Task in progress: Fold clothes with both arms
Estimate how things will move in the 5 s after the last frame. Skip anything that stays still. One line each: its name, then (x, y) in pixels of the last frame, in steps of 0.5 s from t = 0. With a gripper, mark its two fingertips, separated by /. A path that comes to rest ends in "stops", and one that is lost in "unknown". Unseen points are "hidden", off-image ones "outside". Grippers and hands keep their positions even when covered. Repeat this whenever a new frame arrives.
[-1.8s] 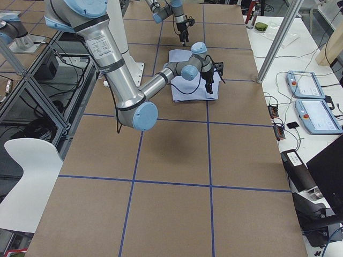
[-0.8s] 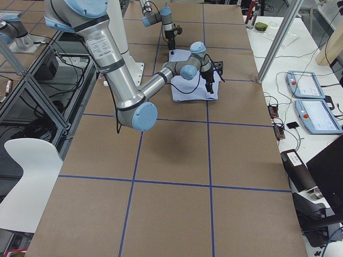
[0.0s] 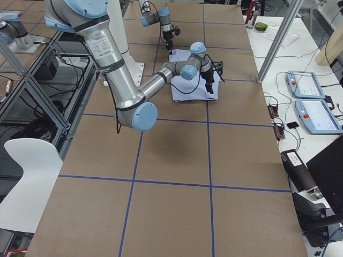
light blue shirt: (194, 75) (196, 71) (201, 68) (210, 66) (211, 66) stops
robot's left gripper: (171, 55)/(171, 55) (180, 50)/(180, 50) (208, 45)/(208, 45) (232, 48)/(232, 48) (237, 42)/(236, 46) (227, 31)/(224, 37) (224, 31)/(221, 36) stops
robot's right gripper: (213, 83)/(212, 93) (213, 83)/(212, 94) (212, 83)/(211, 93) (212, 83)/(211, 93) (210, 79)/(208, 89) (199, 69)/(194, 78) (188, 68)/(181, 76) (188, 70)/(181, 77) (188, 72)/(181, 79) stops

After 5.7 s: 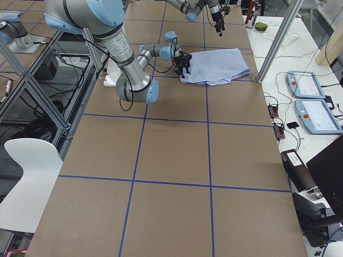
robot's left gripper: (223, 31)/(221, 37) (223, 31)/(221, 37) (223, 31)/(221, 37) (223, 31)/(220, 37) (223, 31)/(220, 37) (223, 31)/(220, 37) (223, 31)/(220, 37) (223, 31)/(220, 37) (223, 31)/(220, 36) (208, 35)/(207, 38) (182, 47)/(183, 48)

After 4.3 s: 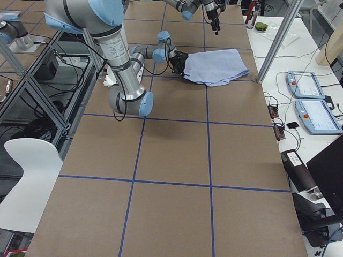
light blue shirt: (213, 67) (213, 67) (212, 67) (212, 67) (212, 67) (212, 67) (211, 68) (199, 69) (188, 70) (187, 72) (188, 73)
robot's left gripper: (218, 32)/(216, 36) (189, 43)/(189, 44) (177, 53)/(178, 55) (175, 58)/(176, 61) (173, 60)/(173, 63) (172, 61)/(173, 63) (171, 64)/(171, 64) (168, 56)/(168, 56) (161, 41)/(161, 41) (170, 40)/(170, 40) (189, 47)/(189, 47)
robot's right gripper: (184, 76)/(184, 76) (182, 75)/(182, 76) (183, 76)/(182, 76) (183, 76)/(182, 76) (183, 75)/(183, 76) (183, 75)/(183, 76) (183, 75)/(183, 75) (176, 70)/(176, 70) (163, 59)/(162, 59) (166, 61)/(166, 61) (184, 65)/(184, 65)

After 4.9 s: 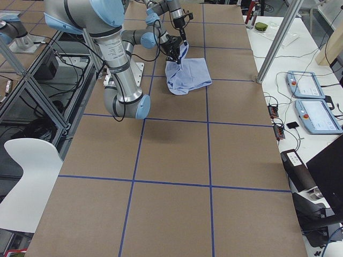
light blue shirt: (187, 73) (189, 73) (191, 73) (193, 73) stops
robot's left gripper: (186, 46)/(186, 46) (196, 51)/(196, 51) (202, 55)/(202, 55) (205, 58)/(205, 58) (206, 59)/(206, 59) (208, 52)/(207, 55) (207, 33)/(203, 38) (208, 8)/(202, 13) outside/(197, 0) outside outside
robot's right gripper: (179, 64)/(179, 64) (196, 66)/(196, 66) (207, 69)/(207, 69) (211, 74)/(210, 74) (212, 75)/(210, 77) (217, 75)/(213, 83) (216, 94)/(217, 104) (213, 133)/(219, 146) (194, 161)/(199, 179) (187, 168)/(191, 186) (178, 175)/(180, 194)

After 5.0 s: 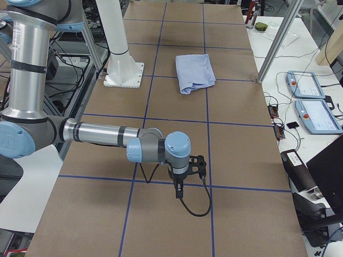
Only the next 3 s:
robot's right gripper: (178, 175)/(179, 194) (172, 174)/(172, 194) (173, 172)/(171, 192) (174, 173)/(173, 193) stops

